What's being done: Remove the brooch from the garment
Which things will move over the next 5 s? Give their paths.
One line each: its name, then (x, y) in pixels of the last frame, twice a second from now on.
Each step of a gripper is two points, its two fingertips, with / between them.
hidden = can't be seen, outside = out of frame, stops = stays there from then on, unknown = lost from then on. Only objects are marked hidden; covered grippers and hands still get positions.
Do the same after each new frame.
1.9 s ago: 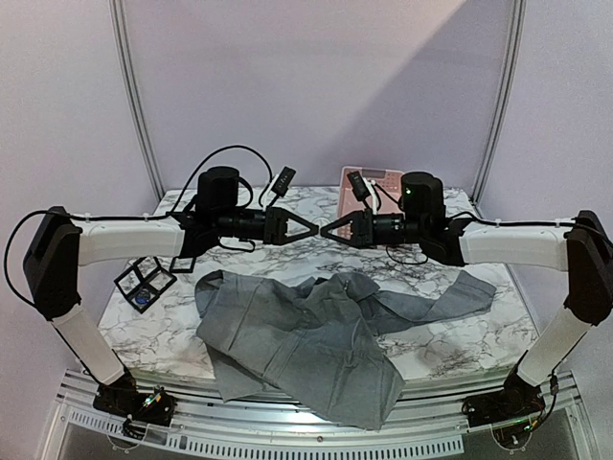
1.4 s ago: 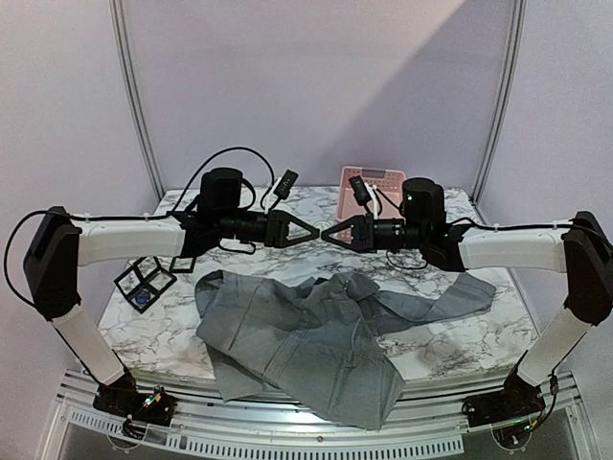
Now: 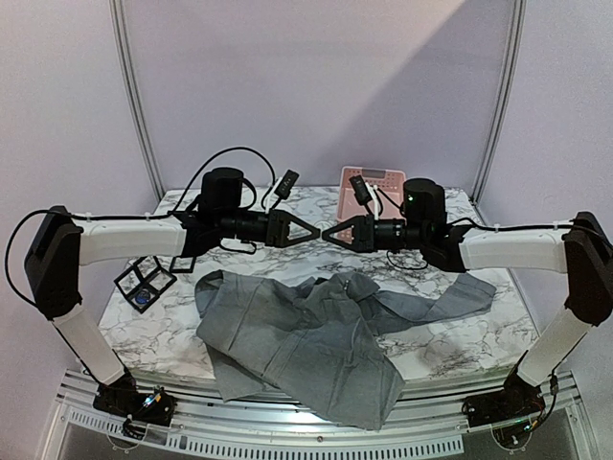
round colourful brooch with white back: (324, 228) (325, 229) (326, 229) (329, 229) (331, 230) (330, 233) (328, 236) (324, 242) (300, 228) hidden hidden
robot's left gripper: (320, 235)/(320, 235) (321, 235)/(321, 235) (322, 235)/(322, 235) (324, 235)/(324, 235) (325, 235)/(326, 235) (327, 237)/(327, 237) (328, 240)/(328, 239) (320, 242)/(321, 242) (290, 225)/(290, 225) (186, 229)/(187, 229) (153, 251)/(154, 251)
robot's right gripper: (325, 234)/(326, 234) (327, 234)/(328, 234) (329, 233)/(330, 233) (333, 233)/(334, 234) (335, 233)/(336, 234) (336, 236)/(337, 236) (338, 238)/(339, 238) (350, 220)/(353, 220) (371, 206)/(379, 207) (433, 198)/(446, 202) (442, 201)/(456, 204)

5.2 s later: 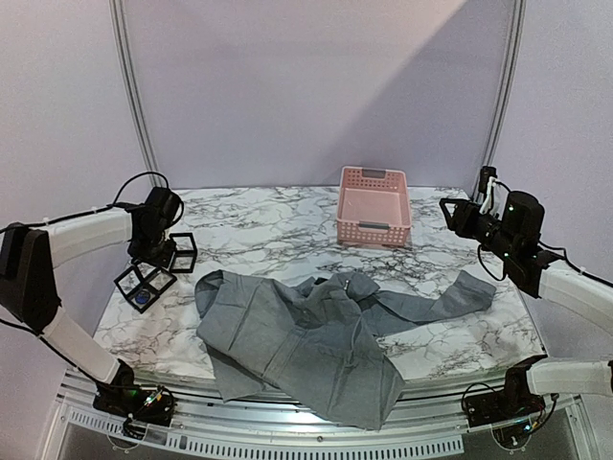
robot's left gripper: (152, 257)/(154, 258) (153, 269)/(154, 269) (152, 275)/(153, 275) (152, 278)/(154, 279) (153, 277)/(159, 280) (156, 273)/(167, 279) (158, 259)/(173, 264) (189, 214)/(215, 223) (267, 224)/(288, 238) (294, 245)/(313, 261) (302, 251)/(320, 268)
robot's right gripper: (442, 201)/(456, 204) (442, 205)/(456, 209) (442, 205)/(456, 209) (444, 206)/(458, 210) (444, 207)/(457, 212) (443, 208)/(457, 213) (443, 208)/(457, 213) (424, 223)/(436, 223) (395, 268)/(410, 270) (419, 296)/(437, 305) (422, 305)/(441, 314)

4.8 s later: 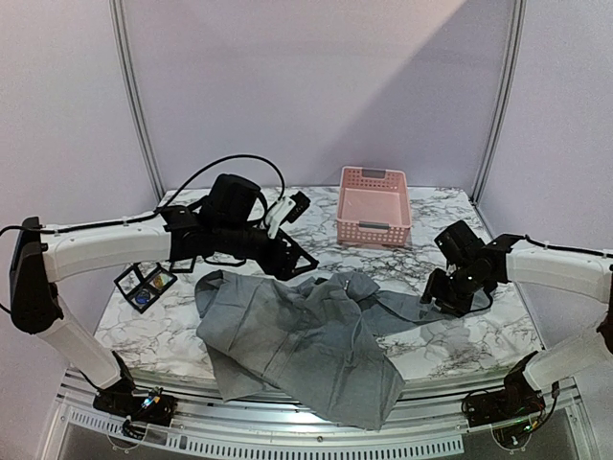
grey shirt: (318, 335) (318, 335) (318, 335) (318, 335) (318, 335) (318, 335) (318, 335) (318, 335) (321, 332) (329, 323) (328, 326)
robot's left gripper: (299, 249)/(317, 266) (306, 256)/(324, 273) (318, 270)/(335, 287) (322, 278)/(341, 293) (331, 288)/(335, 290) (332, 291)/(332, 291) (331, 292)/(331, 292) (331, 292)/(331, 292) (333, 291)/(333, 291) (329, 280)/(329, 280) (330, 278)/(330, 278)
robot's right gripper: (422, 300)/(441, 309) (428, 306)/(430, 307) (428, 284)/(434, 287) (424, 302)/(443, 310) (417, 308)/(432, 315) (422, 319)/(432, 323) (421, 317)/(434, 323) (423, 321)/(428, 323) (429, 293)/(430, 293) (466, 240)/(467, 240) (415, 219)/(436, 223)

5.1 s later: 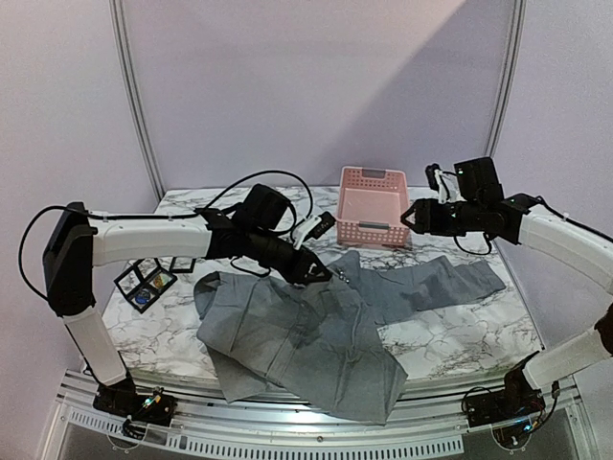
robot's left gripper: (329, 277)/(329, 277) (329, 273)/(329, 273) (329, 275)/(329, 275) (328, 275)/(329, 275) (328, 275)/(328, 275) (327, 273)/(327, 273) (327, 273)/(327, 273) (327, 273)/(327, 273) (326, 274)/(326, 275) (325, 275)/(326, 275) (308, 258)/(325, 265)
robot's right gripper: (402, 219)/(421, 222) (341, 265)/(354, 264) (339, 272)/(346, 272) (338, 275)/(339, 275) (344, 266)/(344, 266) (342, 261)/(349, 261) (337, 264)/(344, 265) (334, 269)/(339, 269) (334, 270)/(334, 270) (342, 262)/(342, 262) (349, 259)/(350, 259)

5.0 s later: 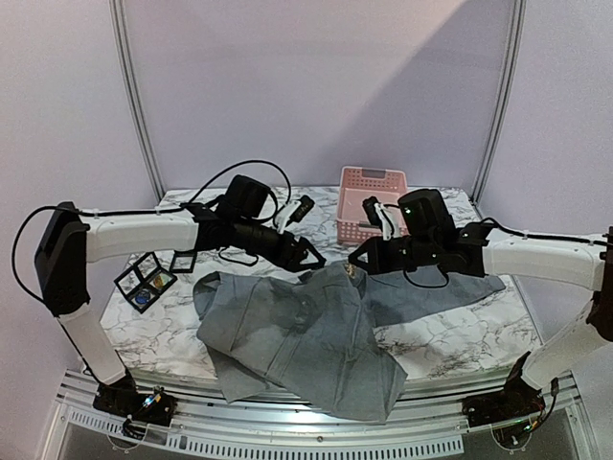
gold ornate brooch: (350, 269) (345, 271) (339, 275) (340, 277) (343, 277) (342, 268) (340, 249) (339, 249) (339, 251) (339, 253) (335, 257)
robot's left gripper: (307, 256)/(324, 263) (316, 259)/(325, 267) (325, 275)/(328, 277) (331, 278)/(332, 278) (333, 280)/(333, 280) (332, 272)/(332, 273) (332, 255)/(332, 255) (332, 256)/(332, 255) (331, 258)/(331, 258) (331, 260)/(331, 259) (328, 265)/(329, 265)
robot's right gripper: (350, 259)/(350, 259) (345, 259)/(345, 259) (337, 263)/(337, 263) (335, 265)/(336, 265) (334, 264)/(338, 263) (345, 251)/(352, 249) (348, 255)/(354, 255) (343, 255)/(347, 255) (340, 257)/(343, 258) (339, 259)/(340, 260) (335, 263)/(336, 263)

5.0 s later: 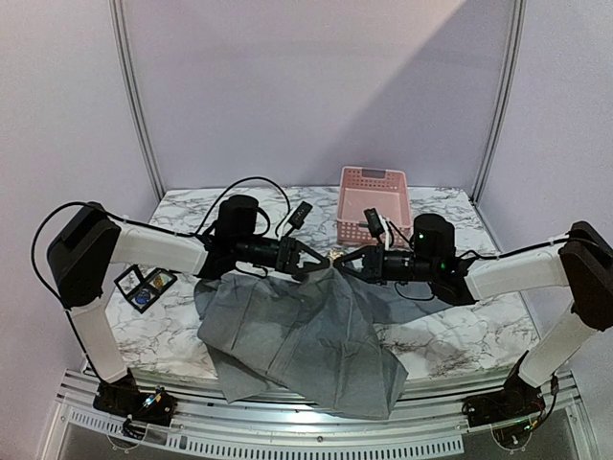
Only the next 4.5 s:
robot's right gripper: (335, 263)/(336, 263) (330, 265)/(331, 266) (329, 260)/(334, 262) (340, 251)/(346, 252) (341, 256)/(346, 257) (340, 262)/(342, 262) (338, 260)/(338, 260) (338, 260)/(338, 260) (342, 258)/(343, 258) (346, 258)/(346, 258)

